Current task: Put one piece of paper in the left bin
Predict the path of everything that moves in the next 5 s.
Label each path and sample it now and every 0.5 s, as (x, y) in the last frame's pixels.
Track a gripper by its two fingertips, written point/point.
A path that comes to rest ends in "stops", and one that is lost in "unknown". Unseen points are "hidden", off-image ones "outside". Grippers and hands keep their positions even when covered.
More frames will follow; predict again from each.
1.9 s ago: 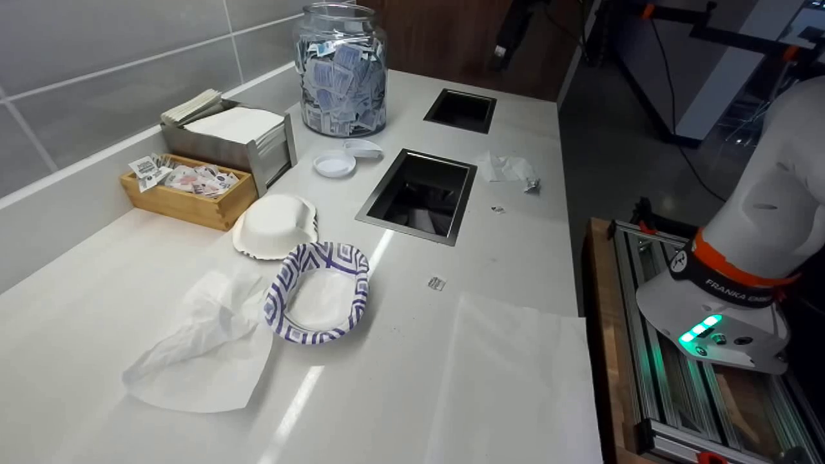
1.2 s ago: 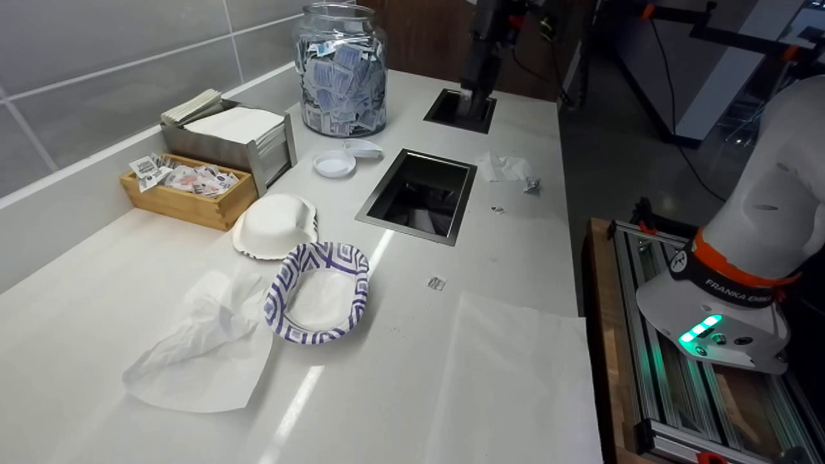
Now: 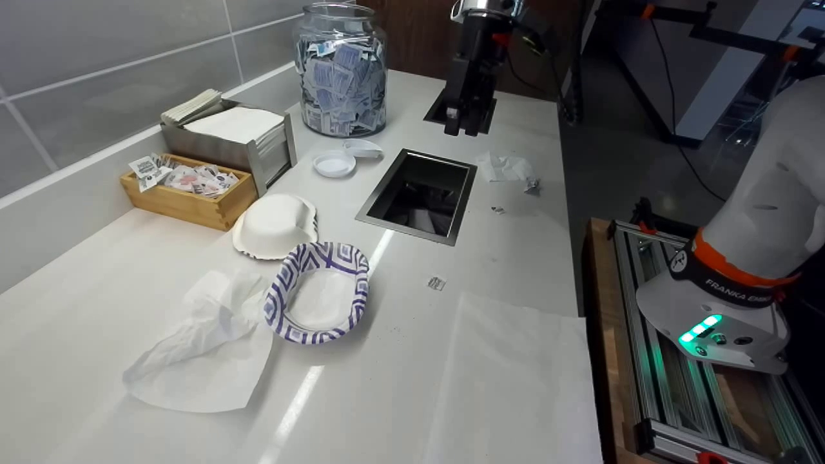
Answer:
gripper: (470, 136)/(453, 136) (472, 149)/(438, 152) (498, 178)/(458, 186) (511, 190)/(474, 200) (511, 190)/(476, 200) (521, 201)/(486, 212) (516, 197)/(483, 208) (510, 200)/(482, 209) stops

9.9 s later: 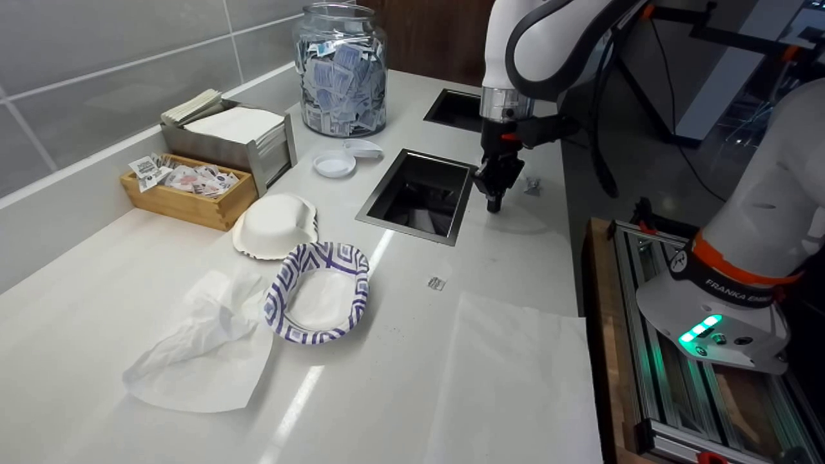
small paper scrap: hidden hidden (490, 208) (490, 208) (490, 208) (490, 208) (487, 194) (484, 177) (481, 160) (462, 128) (451, 124)
gripper: (494, 210)/(493, 211) (494, 209)/(493, 210) (501, 202)/(485, 211) (506, 192)/(481, 206) (507, 192)/(482, 207) (504, 200)/(487, 210) (497, 206)/(494, 208) (496, 205)/(495, 206) (488, 166)/(487, 167) (469, 128)/(468, 129) (461, 124)/(454, 127)

